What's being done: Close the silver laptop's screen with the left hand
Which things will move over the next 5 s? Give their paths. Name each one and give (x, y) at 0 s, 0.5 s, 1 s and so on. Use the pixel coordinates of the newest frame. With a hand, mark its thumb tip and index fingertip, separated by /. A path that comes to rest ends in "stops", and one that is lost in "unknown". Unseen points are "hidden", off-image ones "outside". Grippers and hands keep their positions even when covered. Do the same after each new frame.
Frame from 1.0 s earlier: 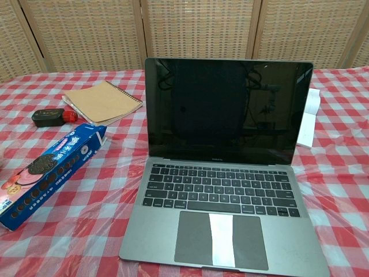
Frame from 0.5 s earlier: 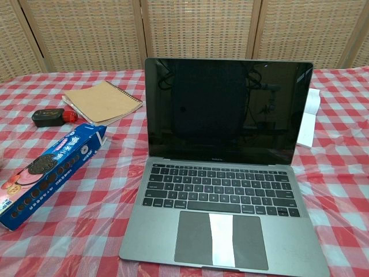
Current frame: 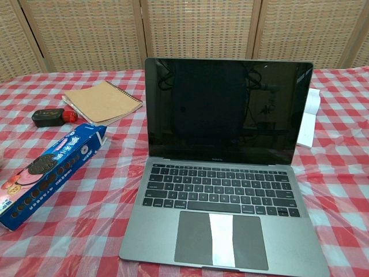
silver laptop: (224, 168) (224, 168) (224, 168) (224, 168) (224, 168) (224, 168) (224, 169) (223, 171) (223, 176) (224, 190) (224, 208)
left robot hand: outside outside (40, 21)/(84, 1) (111, 5)/(153, 13) (167, 4)/(201, 23) (194, 26)/(219, 50) (201, 32)/(215, 67) (201, 33)/(211, 72) (202, 42)/(212, 85) (200, 74)/(210, 116) (191, 109)/(202, 151)

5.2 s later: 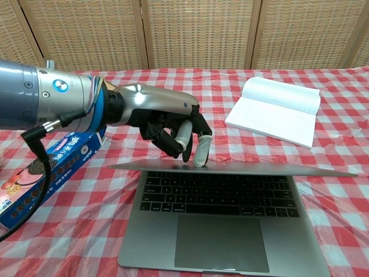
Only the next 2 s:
left robot hand: (187, 122)/(198, 165) (183, 154)/(190, 198) (179, 173)/(184, 215) (174, 174)/(184, 215) (145, 152)/(171, 130)

